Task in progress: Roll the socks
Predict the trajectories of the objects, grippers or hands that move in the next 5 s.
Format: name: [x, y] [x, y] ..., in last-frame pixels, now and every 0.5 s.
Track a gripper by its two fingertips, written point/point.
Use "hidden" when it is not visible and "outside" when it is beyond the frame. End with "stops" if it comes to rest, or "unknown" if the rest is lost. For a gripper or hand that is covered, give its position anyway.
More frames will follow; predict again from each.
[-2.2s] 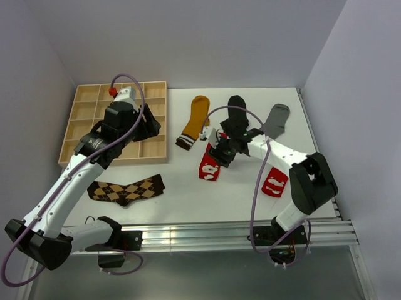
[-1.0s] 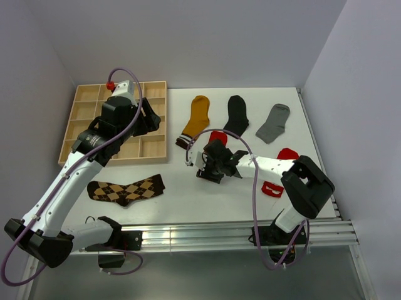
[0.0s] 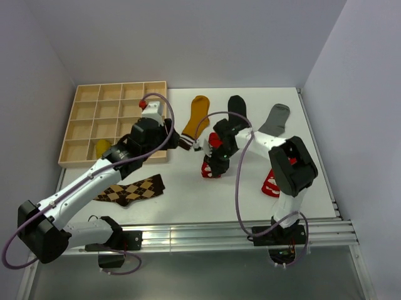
red sock with white pattern: [214, 156] [218, 157] [222, 159] [223, 159] [224, 159] [223, 161] [222, 165] [220, 167] [218, 167] stops
robot's left gripper: [165, 135]/[178, 135] [204, 159]/[214, 166] [216, 172]/[225, 183] [217, 175]/[224, 186] [218, 177]/[223, 183] [222, 181]/[222, 181] [220, 187]/[220, 187] [217, 188]/[217, 188] stops
robot's right gripper: [213, 176]/[214, 174] [220, 180]/[220, 180] [223, 181]/[223, 181] [225, 180]/[225, 180] [225, 180]/[226, 179] [226, 180]/[227, 179] [233, 158]/[236, 155] [241, 166]/[244, 160] [232, 191]/[233, 179] [227, 193]/[226, 181] [222, 187]/[221, 179]

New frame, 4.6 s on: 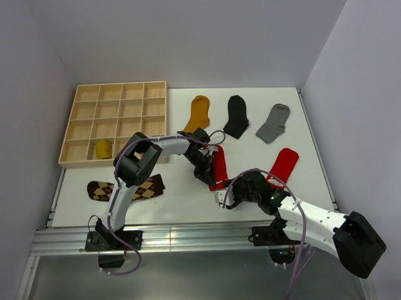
robot's left gripper: [215, 187]/[215, 187] [214, 187]/[214, 187] [210, 188]/[215, 185] [201, 172]/[206, 169] [202, 165]/[208, 167] [217, 179]/[222, 187] [219, 182]/[220, 186] [223, 186]/[224, 186] [226, 189]/[226, 189] [220, 183]/[220, 183] [217, 181]/[217, 181]
robot's right gripper: [226, 193]/[224, 182] [222, 186]/[221, 181] [220, 188]/[220, 187] [222, 187]/[221, 186] [222, 182]/[222, 181] [224, 182]/[224, 182] [226, 183]/[226, 182] [227, 181]/[228, 180] [241, 147]/[243, 145] [247, 160]/[250, 154] [236, 186]/[237, 174]

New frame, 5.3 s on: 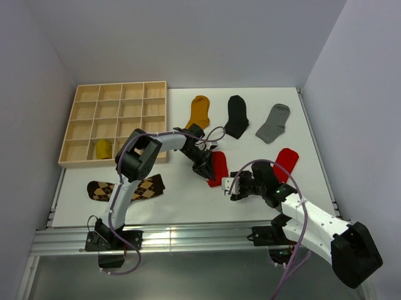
red sock with white pattern: [217, 169] [217, 168] [217, 168] [216, 168] [218, 168] [220, 166] [221, 165] [221, 164] [221, 164] [223, 165] [225, 169]
robot's left gripper: [214, 181]/[214, 181] [214, 181]/[214, 181] [214, 181]/[214, 181] [212, 181]/[214, 179] [204, 172]/[207, 170] [207, 166]/[214, 168] [216, 169]/[224, 179] [221, 173]/[226, 183] [219, 173]/[223, 181] [222, 177]/[222, 177] [224, 181]/[224, 181]
robot's right gripper: [230, 188]/[230, 176] [223, 189]/[222, 177] [221, 185]/[219, 176] [220, 178]/[220, 177] [225, 179]/[225, 179] [224, 172]/[224, 172] [226, 173]/[226, 173] [226, 173]/[226, 173] [226, 173]/[226, 173] [226, 174]/[227, 173] [231, 150]/[234, 148]

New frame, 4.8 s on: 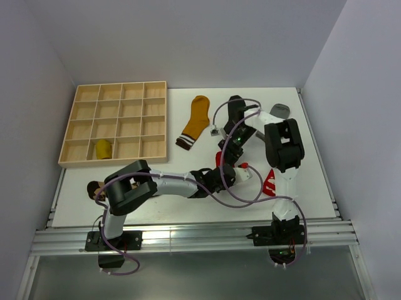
red sock with white pattern: [225, 165] [226, 174] [224, 177] stops
robot's left gripper: [224, 178]/[224, 178] [223, 184]/[223, 184] [222, 182]/[222, 182] [223, 186]/[223, 186] [223, 185]/[223, 185] [224, 184]/[224, 184] [223, 184]/[223, 184] [212, 184]/[216, 182] [189, 160]/[194, 159] [200, 164]/[206, 167] [214, 177]/[220, 185]
robot's right gripper: [226, 170]/[228, 167] [244, 141]/[247, 139] [247, 151]/[251, 147] [247, 170]/[250, 160] [239, 191]/[238, 177] [233, 193]/[230, 181] [229, 183]/[229, 182] [226, 187]/[225, 185] [221, 179]/[221, 177] [223, 177]/[222, 175] [225, 182]/[225, 182]

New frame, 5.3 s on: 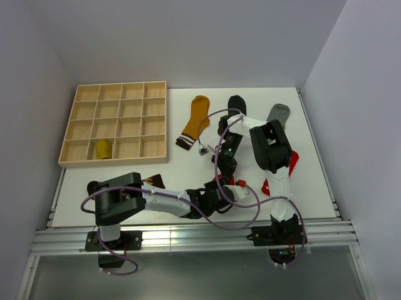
red sock with white pattern: [224, 181] [225, 181] [227, 182] [230, 183] [229, 181] [207, 162] hidden hidden [132, 150] stops
robot's left gripper: [217, 181]/[222, 192] [219, 181]/[223, 192] [225, 185]/[226, 189] [227, 187]/[227, 188] [225, 185]/[225, 186] [200, 168]/[201, 169] [150, 135]/[152, 135] [125, 148]/[126, 148] [129, 151]/[130, 151] [133, 151]/[134, 151] [133, 152]/[134, 151]
robot's right gripper: [226, 183]/[226, 182] [227, 184]/[227, 183] [230, 184]/[230, 184] [230, 181]/[230, 179] [231, 143]/[234, 139] [236, 135]/[240, 131] [239, 131]/[244, 126] [240, 131]/[245, 126] [241, 138]/[246, 133] [243, 141]/[248, 136] [244, 142]/[249, 137]

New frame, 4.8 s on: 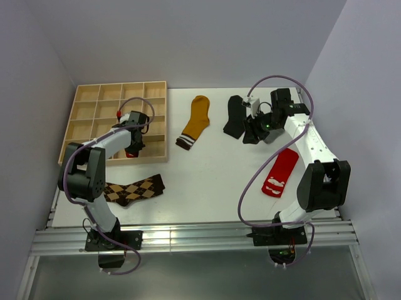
black sock: [236, 117] [236, 117] [236, 117] [236, 117] [236, 117] [237, 117] [237, 118] [236, 137] [232, 163] [231, 171] [232, 173]
robot's left gripper: [133, 152]/[134, 151] [130, 153]/[135, 151] [127, 153]/[136, 149] [128, 143]/[139, 138] [147, 122]/[160, 118] [151, 116]/[164, 113] [154, 118]/[167, 115] [164, 131]/[174, 130] [206, 163]/[214, 168] [221, 186]/[228, 196] [220, 193]/[225, 205]
robot's right gripper: [244, 141]/[248, 137] [244, 142]/[249, 137] [245, 142]/[250, 137] [246, 139]/[251, 134] [238, 136]/[242, 127] [232, 134]/[236, 125] [234, 135]/[235, 131] [234, 154]/[234, 154] [230, 186]/[230, 186] [230, 194]/[230, 193] [230, 193]/[230, 193]

